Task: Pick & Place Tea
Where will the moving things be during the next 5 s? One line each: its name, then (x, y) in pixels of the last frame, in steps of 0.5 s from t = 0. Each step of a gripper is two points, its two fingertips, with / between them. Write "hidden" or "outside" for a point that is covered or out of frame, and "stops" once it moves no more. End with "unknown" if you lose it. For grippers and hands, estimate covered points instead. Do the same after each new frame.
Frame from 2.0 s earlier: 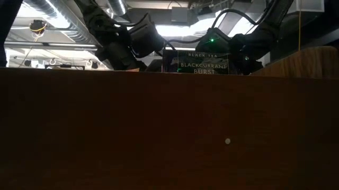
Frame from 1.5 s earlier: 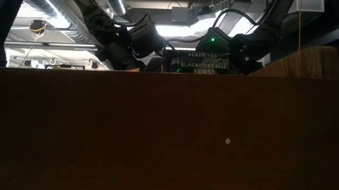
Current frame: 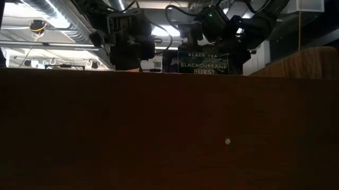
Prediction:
orange tea packet: hidden hidden hidden (155, 68) (155, 62) (155, 56) (155, 49) (153, 43) hidden (94, 0) (69, 6)
robot's left gripper: (141, 76)/(141, 76) (139, 78)/(139, 78) (140, 79)/(140, 78) (141, 64)/(141, 63) (152, 44)/(152, 39) (147, 55)/(147, 43) (148, 49)/(148, 45) (147, 37)/(147, 37) (116, 1)/(116, 1) outside outside
robot's right gripper: (161, 76)/(165, 87) (161, 75)/(164, 86) (162, 79)/(162, 79) (176, 70)/(176, 70) (170, 51)/(170, 51) (169, 48)/(169, 49) (168, 46)/(168, 46) (171, 40)/(171, 45) (192, 55)/(193, 60) (197, 66)/(198, 71) (209, 79)/(210, 83)

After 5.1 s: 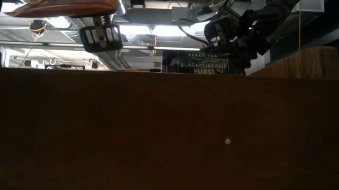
orange tea packet: (63, 7) (79, 27) (77, 56) (85, 78) (89, 82) (91, 83) stops
robot's left gripper: outside (78, 9)/(78, 8) (73, 52)/(73, 52) (82, 61)/(74, 42) (110, 32)/(104, 10) outside (167, 27)/(167, 17) (164, 33)/(165, 23) (138, 78)/(141, 70) (144, 107)/(149, 100) (145, 130)/(157, 117)
robot's right gripper: (211, 80)/(213, 85) (221, 82)/(223, 87) (221, 85)/(224, 90) (220, 86)/(222, 91) (218, 88)/(221, 92) (242, 67)/(244, 72) (260, 91)/(263, 98) (247, 145)/(252, 150) (200, 142)/(205, 145) (200, 141)/(204, 145) (197, 139)/(201, 143)

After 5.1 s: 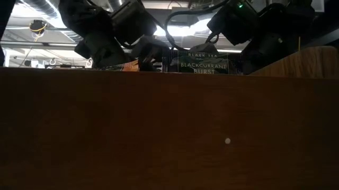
orange tea packet: hidden hidden hidden hidden (148, 67) (158, 44) (171, 30) (169, 36) (180, 42) (195, 35) (200, 26)
robot's left gripper: (146, 132)/(159, 119) (154, 132)/(165, 121) (155, 131)/(155, 130) (147, 114)/(147, 114) (134, 69)/(134, 69) (141, 49)/(141, 49) (158, 30)/(158, 30) (155, 39)/(155, 39) (152, 36)/(154, 29) (151, 30)/(156, 12) (171, 25)/(174, 12)
robot's right gripper: (196, 138)/(200, 142) (191, 134)/(195, 138) (183, 126)/(187, 131) (174, 69)/(177, 75) (182, 23)/(184, 29) (184, 20)/(186, 28) (185, 27)/(193, 49) (184, 27)/(186, 34) (187, 33)/(187, 34) (206, 42)/(206, 42) (209, 25)/(208, 25)

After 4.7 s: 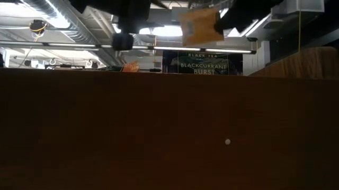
orange tea packet: (201, 27) (199, 25) (188, 14) (188, 14) (187, 12) (184, 9) (181, 6) (181, 5) (181, 5) hidden hidden
robot's left gripper: (164, 24)/(167, 8) (171, 27)/(174, 15) (175, 20)/(177, 10) (177, 22)/(179, 12) (177, 21)/(179, 10) (178, 20)/(179, 10) (179, 13)/(179, 12) (179, 10)/(179, 9) (179, 8)/(179, 7) outside outside
robot's right gripper: (214, 28)/(214, 28) (210, 27)/(210, 26) (199, 18)/(199, 18) (197, 15)/(197, 15) (197, 14)/(197, 14) (195, 10)/(195, 9) (191, 18)/(191, 17) (196, 7)/(197, 7) outside/(212, 5) outside outside

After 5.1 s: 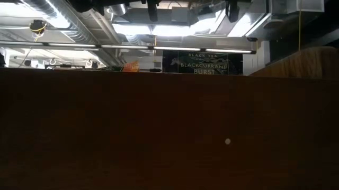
orange tea packet: hidden hidden hidden hidden hidden hidden (103, 40) (113, 51) (107, 66) (91, 74) (89, 75)
robot's left gripper: outside outside (171, 10)/(171, 6) (153, 24)/(152, 19) (120, 55)/(120, 51) (107, 57)/(107, 53) (102, 55)/(101, 50) (102, 54)/(101, 50) (102, 54)/(101, 50) (102, 54)/(101, 50) (100, 40)/(98, 34)
robot's right gripper: outside outside outside outside outside outside (119, 8)/(120, 13) (131, 24)/(132, 28) (129, 26)/(131, 34) (120, 16)/(126, 38) outside/(171, 15)

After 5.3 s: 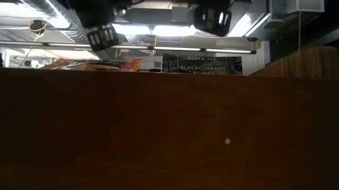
orange tea packet: (89, 74) (89, 74) (89, 74) (89, 79) (91, 84) (91, 82) (90, 79) stops
wooden tea box: (169, 129) (169, 129) (169, 129) (169, 129) (167, 130) (163, 132) (160, 132) stops
robot's left gripper: (105, 11)/(103, 3) outside outside (66, 14)/(66, 14) (67, 89)/(67, 89) (75, 53)/(75, 53) outside (157, 22)/(157, 22) (176, 49)/(177, 48) (157, 54)/(157, 54) (130, 69)/(130, 68)
robot's right gripper: outside outside (252, 8)/(257, 20) (298, 1)/(300, 12) outside/(303, 10) outside/(301, 10) (298, 4)/(299, 13) (286, 28)/(288, 33) (281, 82)/(284, 86) (255, 67)/(258, 79) (237, 70)/(241, 80)

